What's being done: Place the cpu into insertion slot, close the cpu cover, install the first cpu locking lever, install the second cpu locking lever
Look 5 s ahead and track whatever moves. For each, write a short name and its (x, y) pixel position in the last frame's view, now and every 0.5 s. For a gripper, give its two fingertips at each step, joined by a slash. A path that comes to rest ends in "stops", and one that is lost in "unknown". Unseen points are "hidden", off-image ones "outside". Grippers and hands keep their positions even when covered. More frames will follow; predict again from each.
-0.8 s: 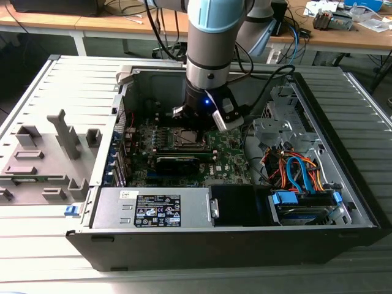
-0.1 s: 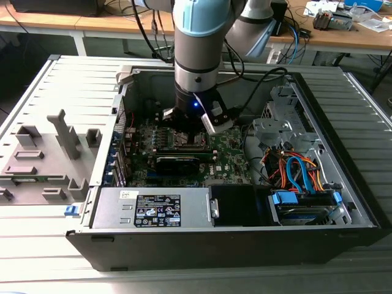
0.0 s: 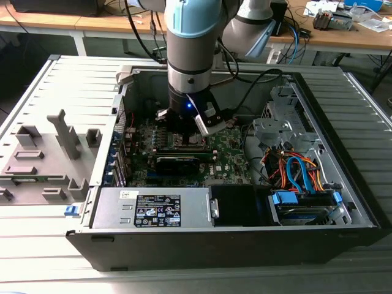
gripper: (188, 141)/(188, 141) (182, 144)/(182, 144) (181, 145)/(181, 145) (182, 144)/(181, 144) (182, 141)/(181, 141) (179, 144)/(179, 144) (173, 147)/(173, 147) stops

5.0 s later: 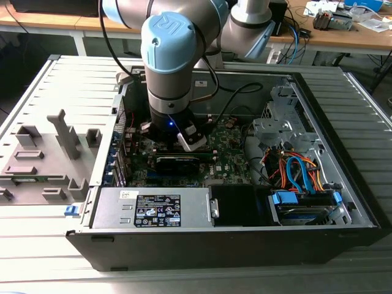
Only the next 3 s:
gripper: (171, 147)/(170, 147) (171, 147)/(170, 147) (171, 146)/(171, 146) (171, 144)/(171, 144) (175, 144)/(175, 144) (182, 144)/(182, 144) (186, 142)/(186, 142)

